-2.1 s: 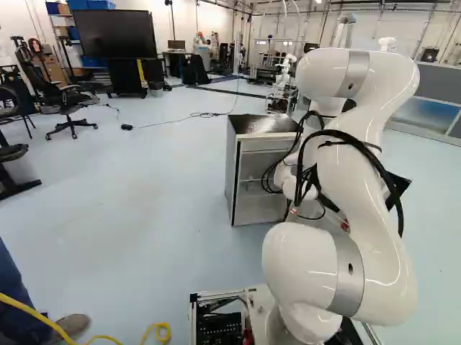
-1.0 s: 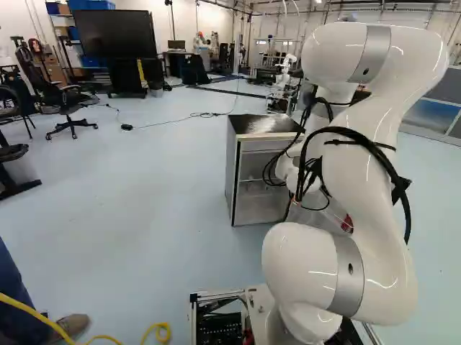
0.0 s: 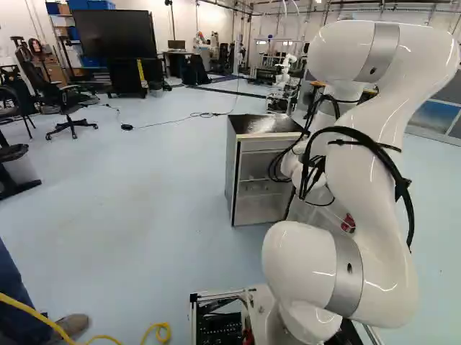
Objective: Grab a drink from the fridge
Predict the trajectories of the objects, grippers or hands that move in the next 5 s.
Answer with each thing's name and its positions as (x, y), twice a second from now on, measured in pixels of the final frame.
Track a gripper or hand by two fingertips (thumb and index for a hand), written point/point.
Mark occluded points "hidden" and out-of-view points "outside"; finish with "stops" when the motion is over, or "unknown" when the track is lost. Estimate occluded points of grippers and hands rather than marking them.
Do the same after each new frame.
mini fridge door: (344, 198) (344, 198) (344, 198) (344, 198) (344, 198) (344, 198) (347, 191) stops
robot's right gripper: (317, 167)/(341, 187) (321, 167)/(344, 186) (320, 168)/(346, 185) (320, 167)/(346, 184) (323, 165)/(349, 182) (327, 166)/(347, 179) (337, 172)/(338, 173) (337, 172)/(338, 173) (337, 172)/(338, 173) (328, 167)/(346, 178) (324, 164)/(350, 180)

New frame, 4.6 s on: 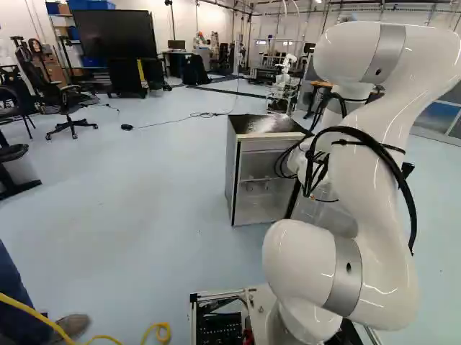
robot's right gripper: (326, 166)/(348, 180) (323, 162)/(350, 178) (321, 157)/(347, 171) (329, 159)/(357, 173) (333, 161)/(362, 175) (324, 159)/(352, 170) (326, 158)/(355, 169) (329, 160)/(357, 171) (328, 160)/(356, 170) (333, 161)/(350, 168) (337, 162)/(345, 165)

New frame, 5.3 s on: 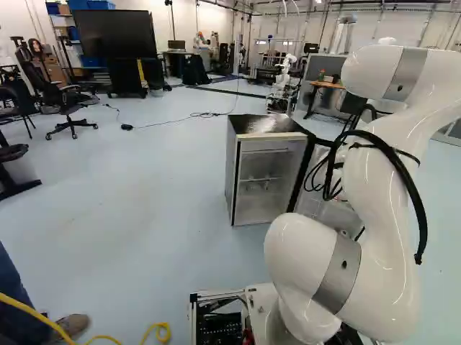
robot's right gripper: (339, 163)/(343, 165) (341, 164)/(342, 164) (333, 162)/(351, 169) (328, 162)/(357, 174) (329, 164)/(358, 176) (329, 168)/(360, 181) (325, 171)/(356, 185) (316, 172)/(346, 185) (313, 172)/(344, 184) (307, 168)/(338, 180) (293, 162)/(323, 171)

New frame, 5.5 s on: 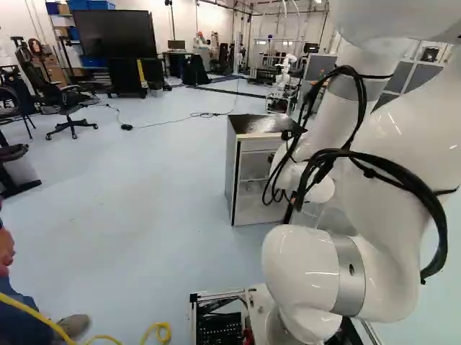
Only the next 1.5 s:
human hand: (6, 274)/(11, 262) (14, 258)/(21, 248) outside outside
robot's right gripper: (272, 156)/(303, 161) (253, 154)/(284, 155) (243, 154)/(274, 154) (238, 155)/(270, 154)

